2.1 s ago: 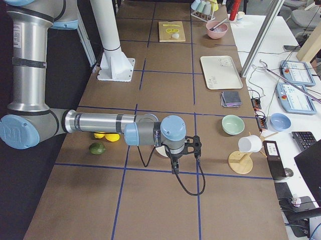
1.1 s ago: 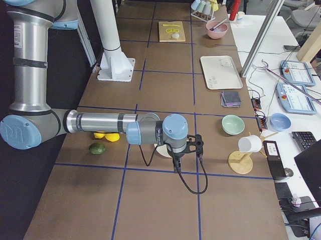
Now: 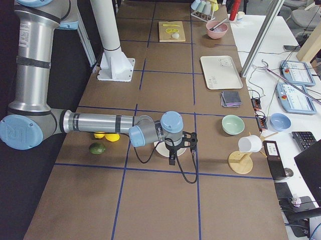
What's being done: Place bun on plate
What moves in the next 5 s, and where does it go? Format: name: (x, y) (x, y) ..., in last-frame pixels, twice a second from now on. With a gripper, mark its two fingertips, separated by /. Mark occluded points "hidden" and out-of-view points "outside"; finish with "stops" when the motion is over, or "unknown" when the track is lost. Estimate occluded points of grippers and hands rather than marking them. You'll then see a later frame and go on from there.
round cream plate: (171, 143) (171, 143) (171, 143) (171, 143) (171, 143) (173, 138) (181, 120) (189, 103) (191, 85) (186, 75) (178, 69)
robot's right gripper: (175, 146)/(173, 162) (172, 149)/(171, 164) (170, 150)/(168, 165) (169, 150)/(168, 164) (169, 154)/(168, 161) (169, 155)/(169, 156) (172, 143)/(172, 144) (185, 117)/(185, 117) (186, 92)/(186, 93) (180, 78)/(180, 78) (174, 77)/(174, 78)

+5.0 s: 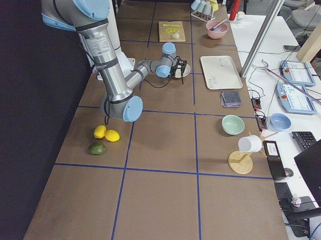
robot's left gripper: outside outside outside outside (180, 6)/(180, 10) (177, 21)/(177, 26) (175, 30)/(175, 35) (175, 31)/(175, 37) (176, 33)/(176, 38) stops
robot's right gripper: (174, 77)/(174, 78) (172, 77)/(172, 78) (173, 72)/(171, 80) (178, 73)/(175, 82) (184, 78)/(183, 87) (188, 90)/(189, 100) (189, 103)/(191, 115) (188, 107)/(191, 120) stops

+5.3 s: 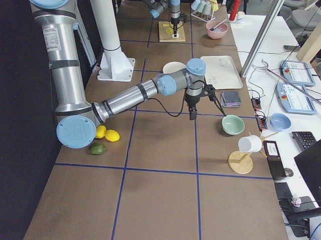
small white bun: (176, 35) (176, 40) (176, 45) (177, 49) (176, 56) (176, 62) (175, 69) stops
robot's left gripper: (176, 34)/(176, 36) (176, 33)/(176, 35) (178, 36)/(178, 38) (176, 52)/(177, 55) (176, 65)/(177, 67) (176, 68)/(176, 70) (175, 68)/(176, 71) (175, 66)/(176, 71) (175, 64)/(178, 71) (178, 53)/(180, 60) (180, 27)/(181, 34)
robot's right gripper: (189, 107)/(191, 119) (189, 107)/(191, 120) (187, 113)/(189, 127) (179, 130)/(182, 145) (175, 139)/(177, 156) (175, 141)/(176, 158) (175, 141)/(177, 158) (175, 141)/(177, 158) (175, 141)/(177, 158) (174, 143)/(176, 161) (175, 148)/(177, 166)

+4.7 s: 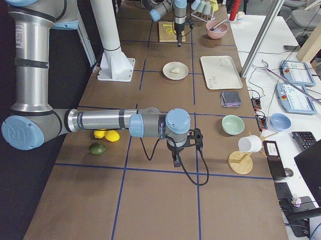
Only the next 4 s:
robot's left gripper: (178, 42)/(179, 48) (182, 17)/(182, 23) outside/(182, 4) outside stops
robot's right gripper: (174, 145)/(176, 163) (176, 152)/(179, 170) (179, 153)/(181, 171) stops

